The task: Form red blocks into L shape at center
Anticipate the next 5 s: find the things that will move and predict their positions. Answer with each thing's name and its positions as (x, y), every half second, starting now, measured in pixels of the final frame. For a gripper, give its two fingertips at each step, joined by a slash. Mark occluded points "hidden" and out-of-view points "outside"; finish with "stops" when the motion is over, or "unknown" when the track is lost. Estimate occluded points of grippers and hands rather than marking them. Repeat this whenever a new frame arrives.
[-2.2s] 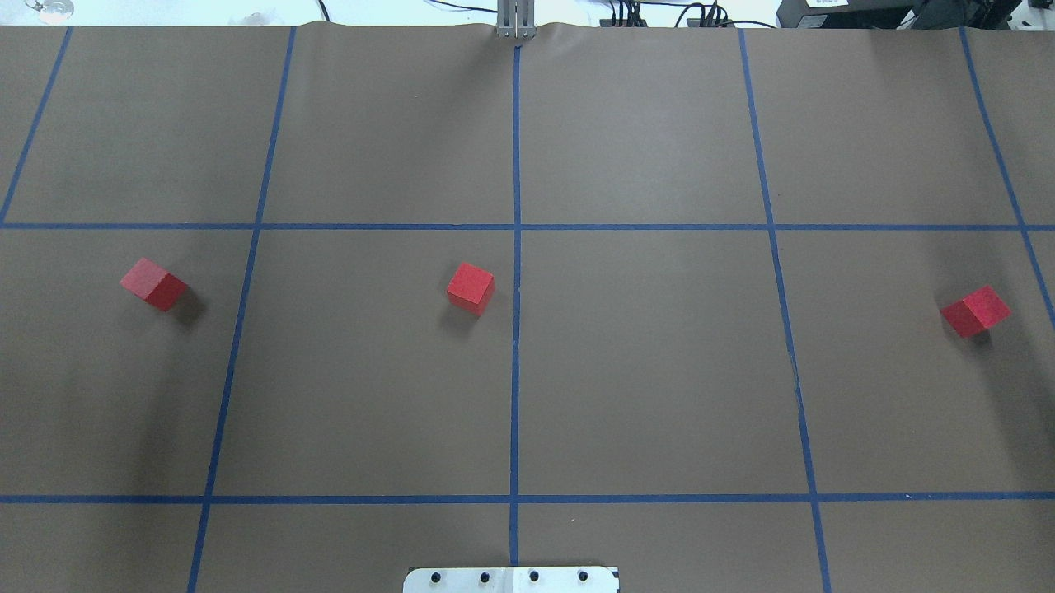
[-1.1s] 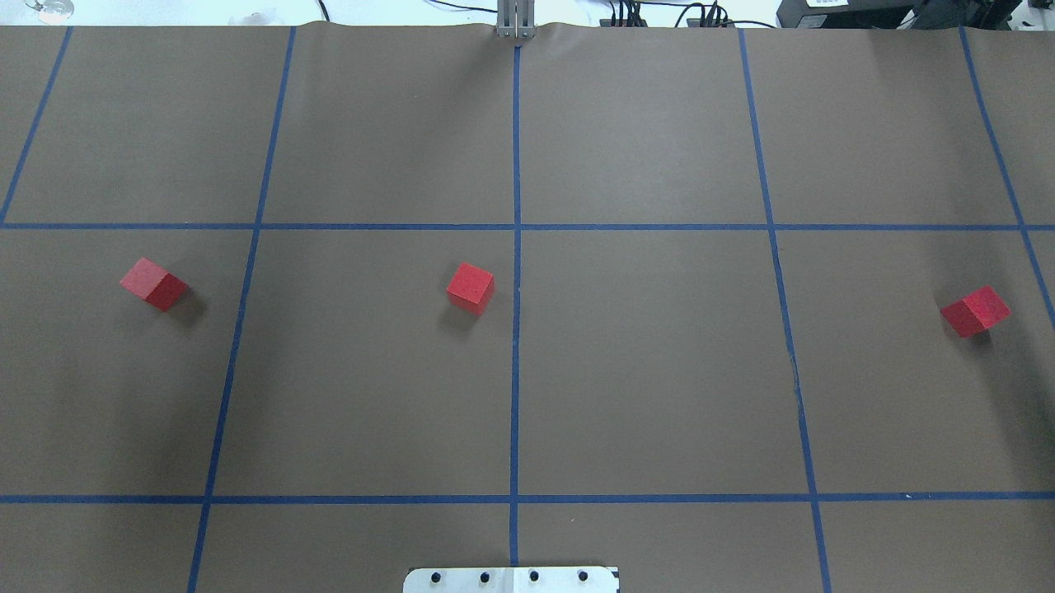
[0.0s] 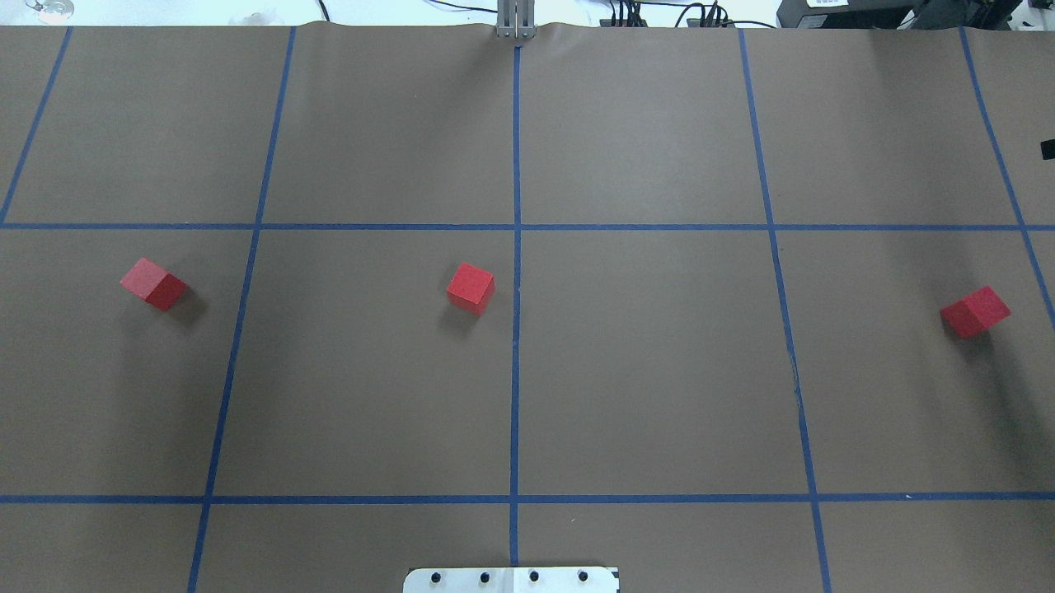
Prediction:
red cube: (471, 288) (471, 288) (471, 288) (471, 288) hidden hidden hidden hidden hidden (488, 296) (503, 316)
robot's right gripper: (1046, 148)/outside (843, 142)/(896, 137) (652, 183)/(715, 187) (514, 219)/(580, 234) (440, 242)/(496, 264) (445, 261)/(498, 284) (446, 271)/(498, 293) (444, 279)/(492, 298) (452, 283)/(486, 294) (455, 287)/(490, 293) (489, 310)/(526, 312)

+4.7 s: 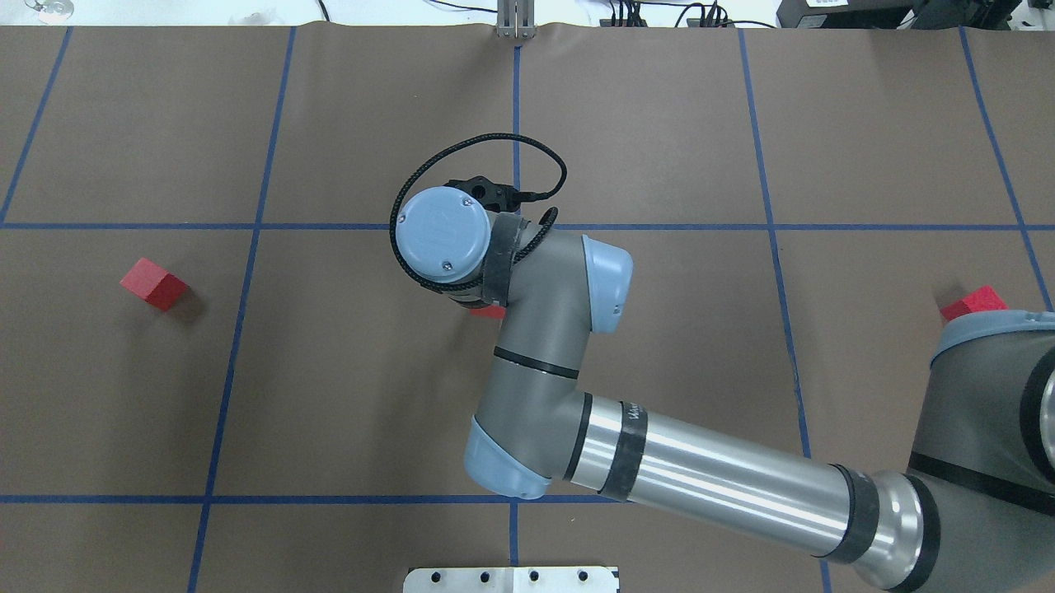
red cube: (488, 296) (508, 323) hidden hidden hidden hidden (499, 348) stops
robot's left gripper: outside outside outside outside outside outside outside outside outside/(12, 165) outside/(31, 158) outside/(33, 156)
robot's right gripper: (470, 292)/(506, 296) (491, 333)/(529, 334) (491, 359)/(528, 358) (489, 355)/(526, 354) (481, 350)/(518, 349) (466, 344)/(528, 342) (488, 297)/(553, 295) (621, 202)/(690, 193) (807, 173)/(872, 153) (936, 222)/(997, 199) (957, 256)/(1013, 235)

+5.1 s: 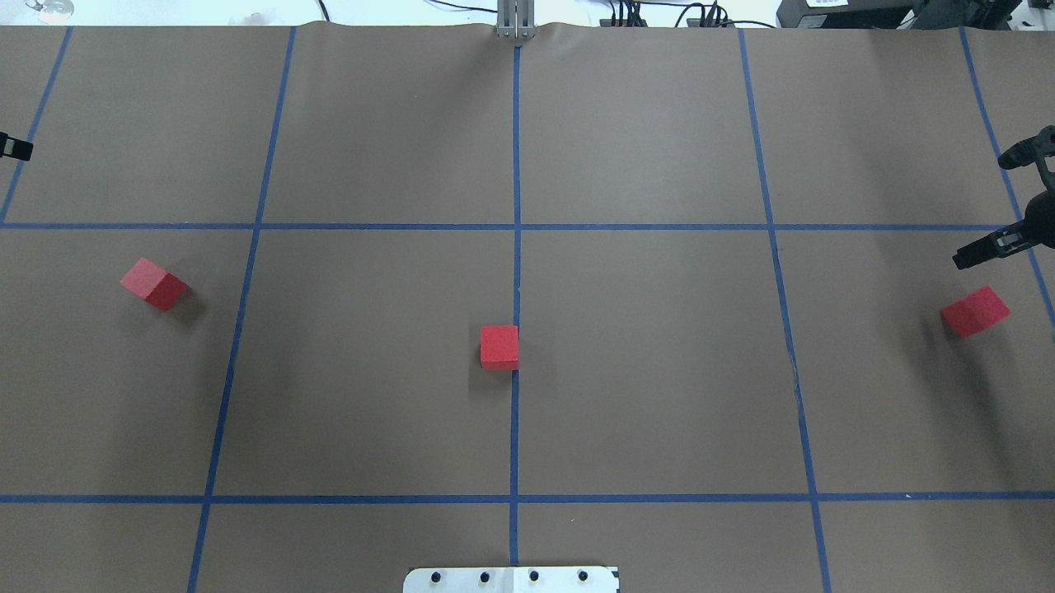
red cube: (974, 311) (974, 311) (974, 311) (974, 311) (973, 311) (957, 298) (873, 231) (772, 209) (593, 257) (552, 282) (514, 306)
robot's right gripper: (959, 262)/(1014, 241) (951, 278)/(1000, 258) (950, 294)/(999, 274) (955, 308)/(1005, 287) (955, 312)/(999, 294) (941, 297)/(969, 284) (845, 217)/(875, 206) (703, 202)/(737, 197) (575, 245)/(612, 247) (508, 288)/(545, 291) (497, 295)/(534, 297)

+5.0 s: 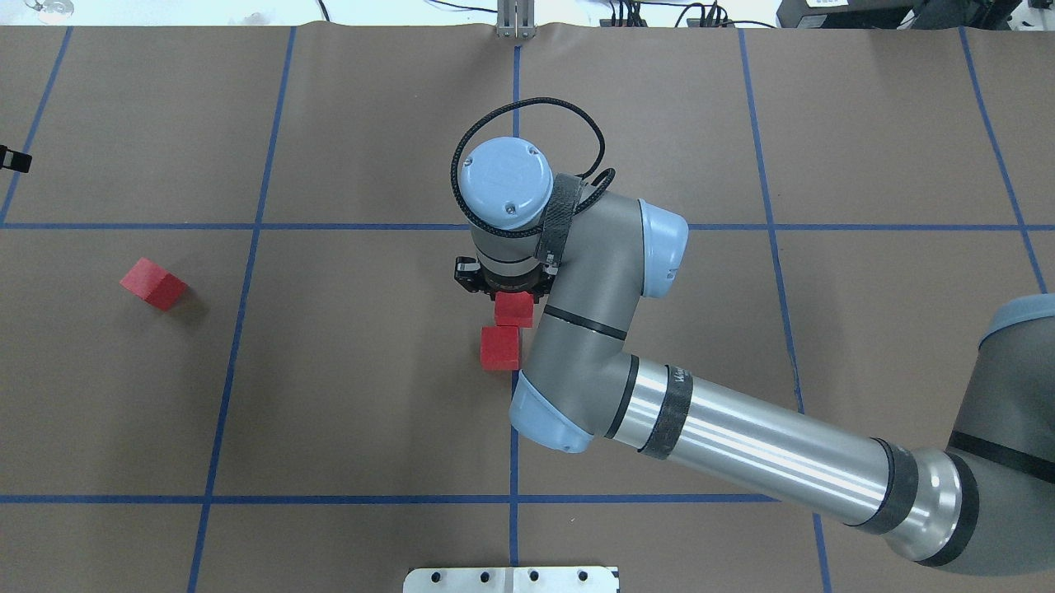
robot's left gripper: outside/(31, 168) outside/(29, 172) outside/(28, 173) outside/(28, 173) outside/(28, 173) outside/(28, 173) outside/(28, 173) outside/(28, 173) outside/(31, 171) (26, 175)/(77, 193) (86, 223)/(139, 243)
robot's right gripper: (497, 295)/(534, 297) (490, 295)/(526, 296) (491, 304)/(526, 304) (484, 306)/(519, 307) (484, 307)/(520, 308) (484, 308)/(519, 308) (483, 312)/(519, 312) (470, 311)/(530, 311) (489, 266)/(550, 267) (594, 179)/(659, 175) (746, 138)/(810, 125)

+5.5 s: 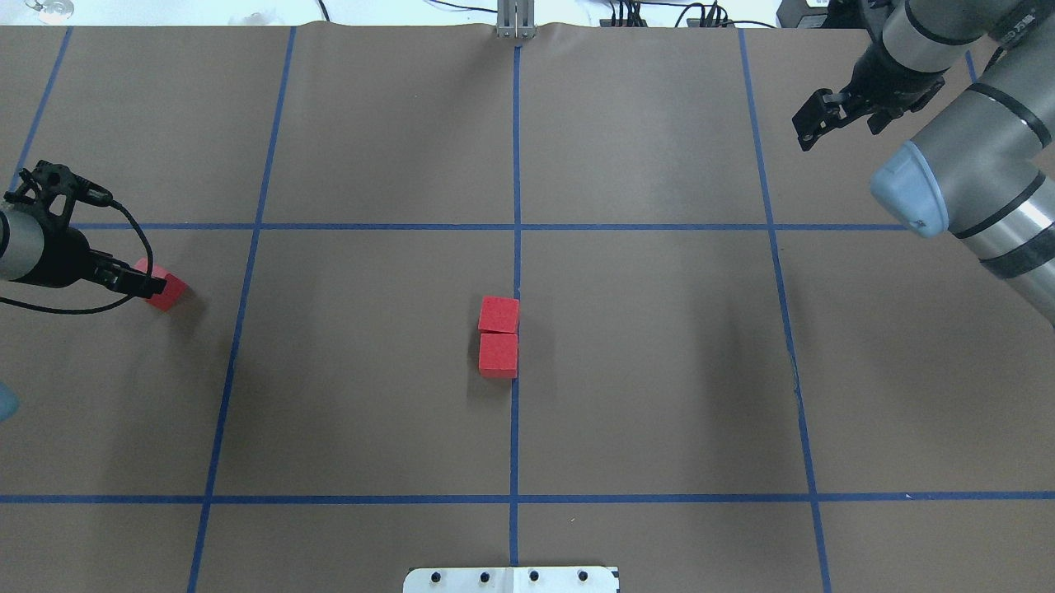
red cube: (153, 283) (153, 283) (153, 283) (153, 283) (227, 242) (249, 217) (261, 231) (295, 256) (397, 287) (456, 304) (460, 293)
robot's left gripper: (115, 265)/(165, 289) (116, 272)/(165, 297) (124, 275)/(167, 297) (144, 279)/(171, 294) (216, 232)/(240, 251) (240, 202)/(262, 225) (245, 214)/(261, 243) (285, 240)/(287, 274) (393, 270)/(392, 303) (461, 287)/(458, 322) (457, 274)/(453, 308)
robot's right gripper: (803, 146)/(867, 130) (806, 147)/(870, 130) (805, 149)/(869, 133) (805, 150)/(869, 134) (805, 152)/(869, 136) (806, 153)/(870, 136) (806, 152)/(870, 136) (809, 155)/(873, 139) (810, 158)/(874, 142) (820, 170)/(882, 154) (820, 170)/(882, 154)

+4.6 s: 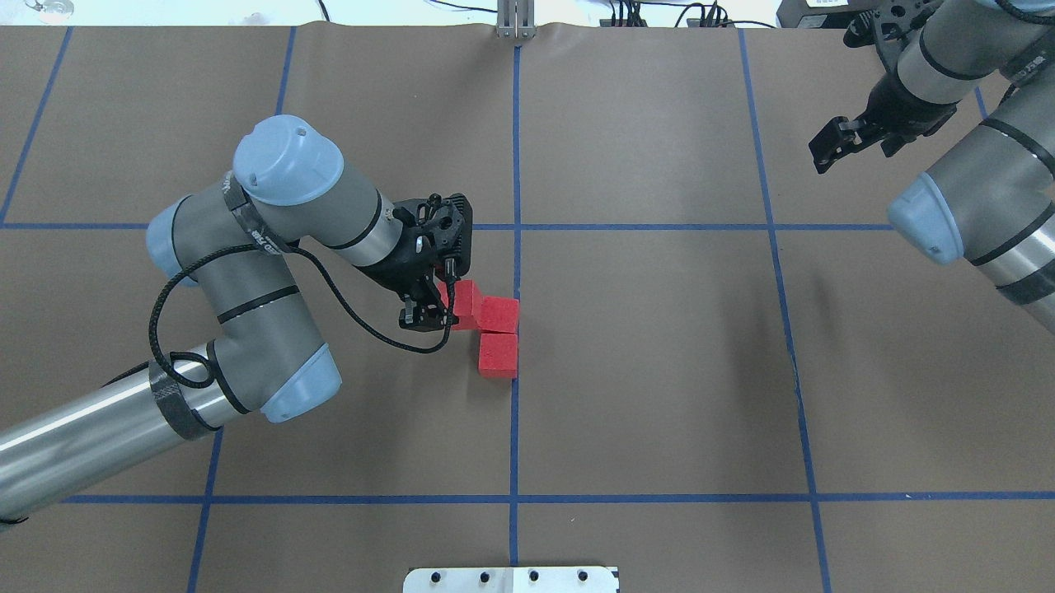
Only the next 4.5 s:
red cube: (460, 305) (460, 291) (444, 285) (449, 299) (457, 314) stops
robot's left gripper: (462, 287)/(459, 322) (455, 270)/(452, 305) (438, 262)/(436, 296) (453, 291)/(450, 325) (458, 301)/(455, 335) stops

